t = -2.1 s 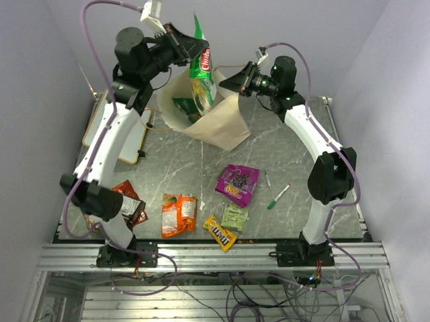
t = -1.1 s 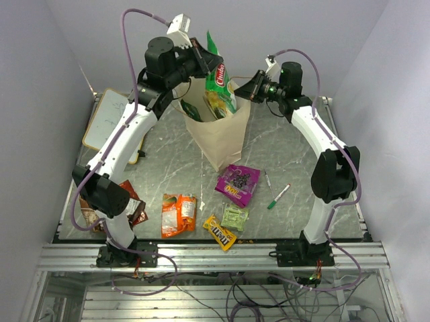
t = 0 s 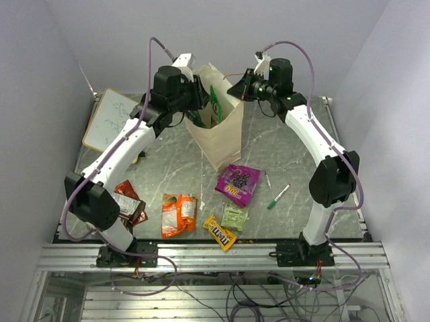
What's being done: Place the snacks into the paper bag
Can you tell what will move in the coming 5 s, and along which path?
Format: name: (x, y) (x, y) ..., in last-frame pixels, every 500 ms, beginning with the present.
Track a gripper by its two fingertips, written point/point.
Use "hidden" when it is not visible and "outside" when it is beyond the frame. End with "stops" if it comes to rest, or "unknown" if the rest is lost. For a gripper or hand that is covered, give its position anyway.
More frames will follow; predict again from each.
paper bag: (214, 117) (215, 114) (220, 110) (219, 110) (220, 111) (218, 111) (216, 112) stops
green Chuba chips bag: (215, 111) (207, 119) (211, 119) (209, 118) (213, 111) (209, 112) stops
robot's left gripper: (204, 97)/(211, 98) (200, 84)/(212, 88) (189, 71)/(205, 86) (174, 84)/(190, 97) (178, 103)/(190, 121) (169, 141)/(178, 157) (118, 167)/(133, 178) (111, 190)/(126, 205) (129, 194)/(138, 211) (135, 198)/(139, 209) (136, 205)/(137, 208)
robot's right gripper: (228, 91)/(229, 91) (227, 89)/(228, 89) (236, 83)/(237, 83) (227, 87)/(228, 87) (235, 90)/(236, 90) (233, 90)/(234, 90) stops

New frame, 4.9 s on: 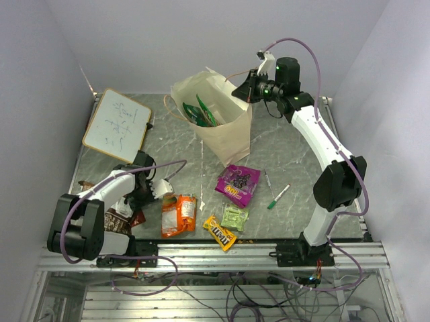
paper bag: (214, 113) (214, 113) (215, 113) (214, 114) (213, 114) (211, 115) (209, 120) (205, 123) stops
green Chuba chips bag: (206, 113) (206, 113) (208, 113) (206, 114) (205, 115) (202, 117) (199, 122) (196, 125) stops
brown Kettle chips bag: (108, 209) (122, 204) (135, 178) (142, 161) (150, 132) (157, 111) (170, 84) (184, 78) (203, 85) (216, 93) (216, 101)
robot's left gripper: (135, 204)/(137, 209) (147, 193)/(147, 193) (158, 163)/(158, 163) (151, 143)/(151, 143) (150, 108)/(150, 108) (139, 80)/(139, 80) (153, 52)/(153, 52) (171, 40)/(171, 40) (197, 56)/(197, 56) (210, 68)/(210, 68) (217, 78)/(217, 78)
robot's right gripper: (233, 93)/(233, 93) (233, 93)/(233, 93) (233, 93)/(234, 93) (232, 94)/(232, 94) (231, 94)/(232, 94) (227, 94)/(227, 93) (220, 96)/(221, 96) stops

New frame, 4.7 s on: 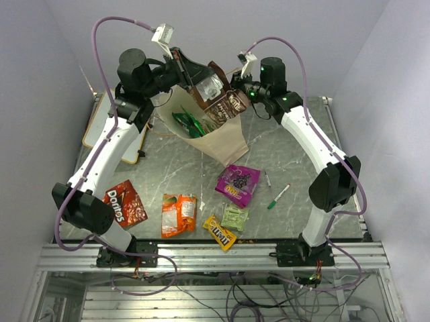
brown Kettle chips bag: (218, 95) (215, 105) (210, 112) (206, 118) (206, 125) (206, 124) (208, 123) (210, 122) stops
robot's left gripper: (214, 71)/(214, 71) (217, 85)/(217, 85) (200, 90)/(200, 90) (191, 94)/(192, 95) (177, 99)/(181, 102) (162, 85)/(173, 94) (123, 128)/(138, 137) (93, 173)/(108, 177) (89, 192)/(106, 195) (109, 179)/(123, 187) (120, 180)/(129, 187)
robot's right gripper: (217, 97)/(218, 97) (217, 97)/(218, 97) (219, 96)/(219, 96) (219, 96)/(220, 96) (219, 96)/(220, 95) (219, 96)/(220, 96) (221, 97)/(222, 97) (224, 99)/(225, 99) stops

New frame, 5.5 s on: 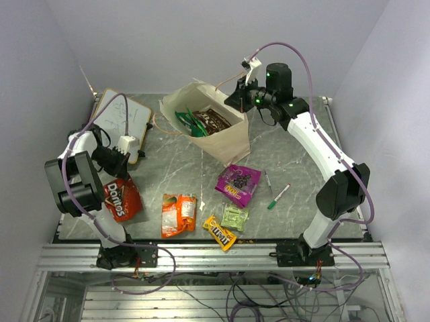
red Doritos bag: (118, 199) (113, 173) (113, 134) (130, 94) (175, 77) (214, 91) (223, 103) (225, 113) (222, 117) stops
robot's left gripper: (128, 178)/(128, 178) (114, 141)/(114, 141) (103, 107)/(103, 107) (106, 55)/(106, 55) (181, 47)/(181, 47) (208, 65)/(208, 65) (218, 82)/(218, 82) (214, 99)/(214, 99) (208, 104)/(211, 109) (202, 88)/(211, 102) (206, 83)/(216, 103)
robot's right gripper: (225, 101)/(226, 101) (225, 101)/(226, 101) (225, 101)/(226, 101) (224, 102)/(225, 102) (222, 103)/(223, 103) (223, 103)/(224, 103) (224, 103)/(225, 102) (226, 102)/(227, 102) (229, 101)/(229, 101) (230, 100)/(231, 100) (236, 97)/(237, 97)

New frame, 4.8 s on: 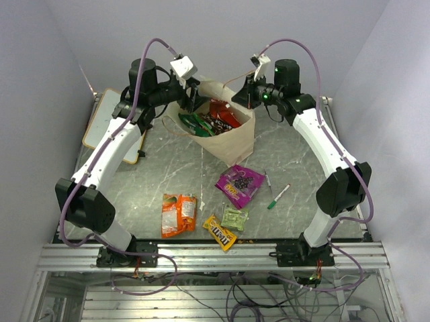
paper bag: (216, 121) (217, 120) (219, 118) (221, 117) stops
green Chuba chips bag: (203, 125) (205, 123) (206, 121) (208, 119) (209, 116) stops
brown Kettle chips bag: (215, 125) (216, 124) (217, 122) (218, 121) (220, 119) (220, 119) (220, 119) (220, 119) (220, 119) (220, 118) hidden
red Doritos bag: (224, 117) (227, 117) (229, 116) (231, 116) stops
purple candy pouch: (240, 185) (240, 185) (240, 185) (240, 185) (241, 185) (239, 185) (237, 184) (235, 183) (233, 180) (232, 169) (229, 156)
robot's left gripper: (201, 84)/(211, 99) (207, 88)/(216, 108) (214, 119)/(216, 144) (226, 171)/(219, 191) (233, 181)/(225, 197) (229, 189)/(223, 199) (227, 190)/(226, 192) (227, 187)/(227, 187) (229, 177)/(229, 177) (230, 164)/(230, 164) (230, 147)/(230, 147)
robot's right gripper: (233, 98)/(233, 98) (236, 97)/(237, 97) (238, 94)/(239, 94) (240, 94)/(241, 94) (241, 96)/(242, 96) stops

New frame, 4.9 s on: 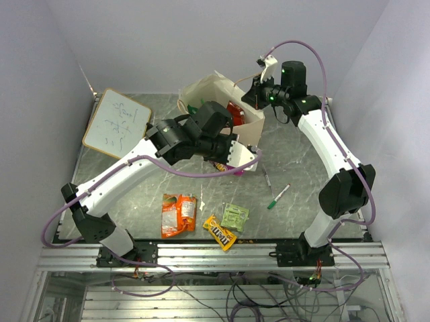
paper bag: (224, 117) (224, 117) (224, 117) (225, 118) (225, 119) (226, 118) (226, 118) (226, 118) (226, 119) (229, 122) (233, 130)
green Chuba chips bag: (210, 115) hidden hidden hidden (212, 115) (213, 115) (213, 115) (214, 115) (214, 115) hidden (226, 142)
brown Kettle chips bag: hidden hidden hidden hidden (221, 118) (222, 118) (222, 118) (222, 117) hidden hidden (242, 142)
purple candy pouch: (228, 160) (229, 147) (224, 198) (226, 201) (227, 201) (229, 196) (231, 192) (233, 179) (237, 156) (243, 132) (240, 126)
light green snack packet: (234, 217) (235, 217) (241, 222) stops
robot's left gripper: (230, 150)/(230, 150) (234, 123)/(234, 123) (239, 117)/(239, 117) (217, 179)/(213, 193) (225, 196)/(215, 217) (235, 207)/(226, 223) (230, 211)/(230, 211) (235, 180)/(235, 180) (234, 158)/(234, 158) (233, 118)/(233, 118) (231, 108)/(231, 108)

